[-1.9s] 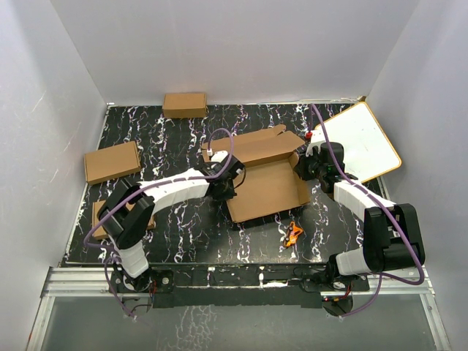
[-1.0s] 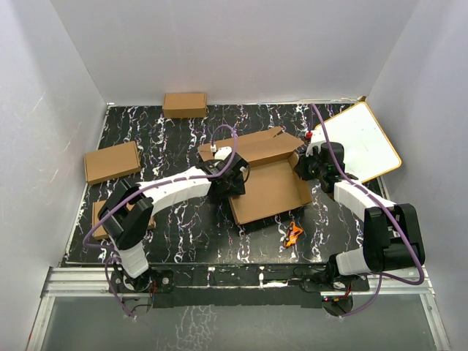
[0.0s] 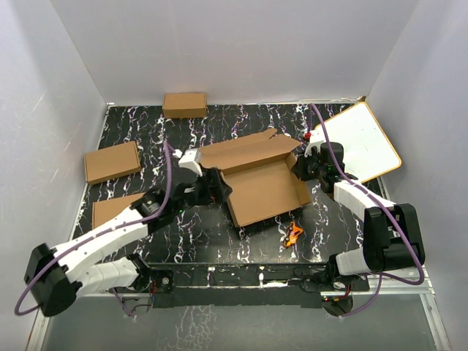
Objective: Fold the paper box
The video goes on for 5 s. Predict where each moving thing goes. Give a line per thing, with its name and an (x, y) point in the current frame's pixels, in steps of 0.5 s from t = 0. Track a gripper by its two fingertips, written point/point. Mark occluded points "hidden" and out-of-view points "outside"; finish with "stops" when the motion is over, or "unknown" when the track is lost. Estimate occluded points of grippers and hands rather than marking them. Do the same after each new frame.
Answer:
robot's left gripper: (207, 190)/(231, 188) (197, 194)/(218, 190) (202, 194)/(220, 191) (206, 201)/(224, 195) (207, 201)/(224, 195) (209, 204)/(226, 198) (214, 205)/(232, 197) (219, 196)/(239, 189) (218, 189)/(240, 184) (206, 193)/(225, 189) (202, 197)/(221, 193)
robot's right gripper: (293, 168)/(294, 168) (284, 177)/(292, 175) (296, 172)/(309, 164) (287, 182)/(299, 174) (293, 180)/(295, 179) (292, 183)/(300, 178) (293, 181)/(305, 173) (297, 177)/(307, 167) (295, 194)/(298, 179) (292, 237)/(285, 221) (300, 245)/(284, 229)

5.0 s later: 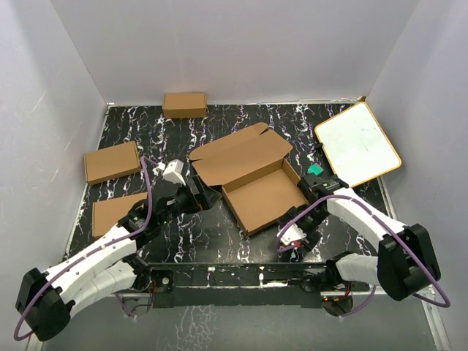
small orange toy car: hidden hidden hidden (284, 236) (272, 207) (269, 193) stops
robot's left gripper: (202, 198)/(221, 194) (202, 199)/(221, 194) (201, 200)/(220, 195) (201, 202)/(219, 197) (201, 202)/(219, 197) (201, 201)/(219, 196) (200, 201)/(219, 196) (200, 202)/(219, 196) (204, 195)/(221, 190) (193, 173)/(205, 163) (193, 181)/(201, 169)
robot's right gripper: (299, 244)/(284, 228) (296, 243)/(285, 232) (295, 242)/(287, 235) (290, 247)/(284, 238) (271, 208)/(269, 198) (267, 196)/(266, 188) (265, 196)/(266, 187) (265, 199)/(268, 185) (280, 171)/(291, 154) (286, 163)/(298, 149) (291, 181)/(300, 168)

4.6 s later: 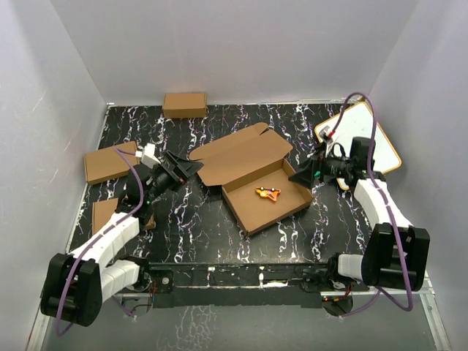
large brown cardboard box with hinged lid: (254, 178) (254, 178) (254, 178) (254, 178) (254, 178) (253, 179) (247, 179) (241, 178) (237, 178) stops
small orange toy car: (268, 194) (268, 194) (268, 194) (268, 194) (268, 194) (267, 196) (257, 207) (246, 211) (238, 213) stops
robot's left gripper: (193, 174)/(203, 164) (193, 185)/(202, 173) (194, 187)/(203, 174) (201, 174)/(205, 164) (202, 170)/(205, 164) (205, 164)/(205, 163) (203, 154)/(203, 153) (200, 146)/(201, 147) (197, 146)/(198, 146) (197, 146)/(198, 146) (195, 147)/(199, 150)
robot's right gripper: (288, 176)/(298, 164) (291, 181)/(300, 168) (292, 181)/(301, 168) (294, 181)/(301, 168) (297, 180)/(305, 167) (298, 180)/(305, 167) (298, 179)/(305, 167) (302, 155)/(312, 147) (286, 153)/(295, 143) (286, 152)/(291, 147) (287, 150)/(288, 149)

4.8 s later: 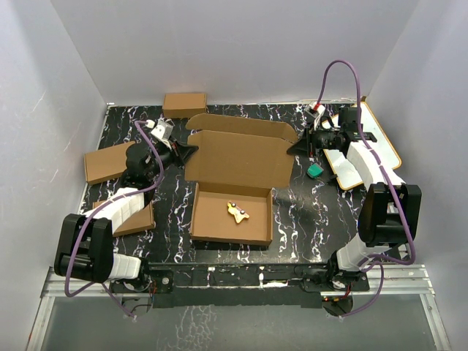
large brown cardboard box with hinged lid: (237, 178) (238, 176) (242, 174) (244, 168) (245, 157) (247, 150) (250, 151) (252, 156) (255, 160) (256, 163) (257, 166)
small orange toy car: (238, 213) (241, 210) (248, 205) (250, 198) (252, 185) (253, 176) (255, 177) (257, 180) (260, 181) (259, 176) (259, 171)
robot's left gripper: (197, 146)/(198, 146) (190, 144)/(200, 149) (194, 142)/(198, 144) (197, 140)/(197, 140) (198, 131)/(199, 131) (207, 123)/(208, 123) (211, 126)/(213, 126) (214, 131)/(215, 131) (217, 137)/(218, 136) (218, 142)/(219, 141) (220, 151)/(221, 151)
robot's right gripper: (287, 150)/(288, 149) (288, 150)/(289, 149) (290, 144)/(290, 143) (288, 138)/(289, 137) (280, 118)/(281, 117) (284, 118)/(285, 118) (287, 123)/(289, 123) (287, 126)/(289, 126) (290, 131)/(292, 131) (290, 137)/(292, 137) (289, 147)/(292, 147)

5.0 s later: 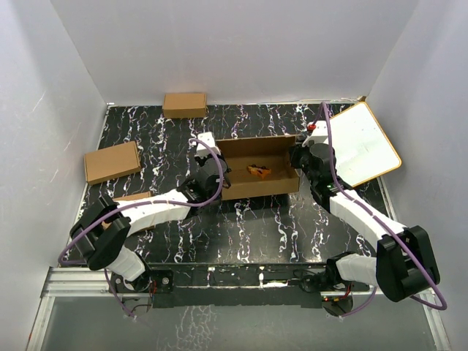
large brown cardboard box with hinged lid: (257, 167) (257, 172) (258, 178) (258, 181) stops
robot's left gripper: (220, 152)/(221, 151) (219, 158)/(220, 158) (220, 165)/(221, 165) (223, 172)/(224, 172) (222, 174)/(223, 174) (221, 176)/(222, 176) (221, 177)/(222, 176) (221, 177)/(222, 177) (221, 178)/(223, 178) (217, 182)/(222, 182) (207, 188)/(224, 193)
robot's right gripper: (289, 148)/(292, 148) (289, 154)/(292, 153) (288, 162)/(293, 161) (288, 172)/(300, 166) (296, 190)/(317, 172) (302, 209)/(314, 183) (294, 201)/(299, 174) (281, 184)/(286, 160) (282, 179)/(284, 168) (285, 181)/(285, 178) (285, 188)/(286, 186)

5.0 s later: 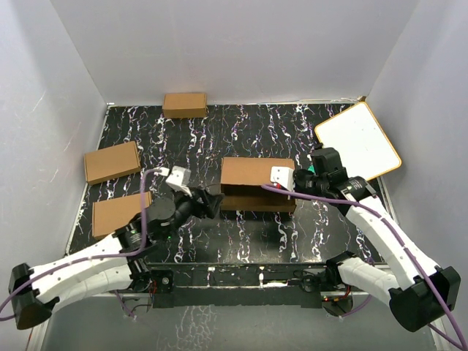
large brown cardboard box with hinged lid: (258, 184) (260, 185) (260, 186) (260, 186) (260, 186) (260, 186) (260, 186) (261, 188) (262, 190) stops
robot's left gripper: (206, 188)/(224, 193) (212, 174)/(234, 183) (222, 167)/(243, 173) (232, 176)/(248, 179) (230, 185)/(245, 187) (226, 183)/(241, 185) (219, 180)/(234, 181) (223, 184)/(233, 185) (225, 200)/(229, 200) (223, 200)/(230, 201) (234, 190)/(239, 189)
robot's right gripper: (285, 189)/(286, 186) (285, 193)/(286, 190) (285, 197)/(286, 194) (285, 205)/(286, 195) (283, 214)/(284, 195) (287, 187)/(294, 175) (293, 180)/(298, 175) (295, 181)/(297, 180) (297, 190)/(298, 189) (297, 191)/(299, 189) (293, 189)/(295, 187)

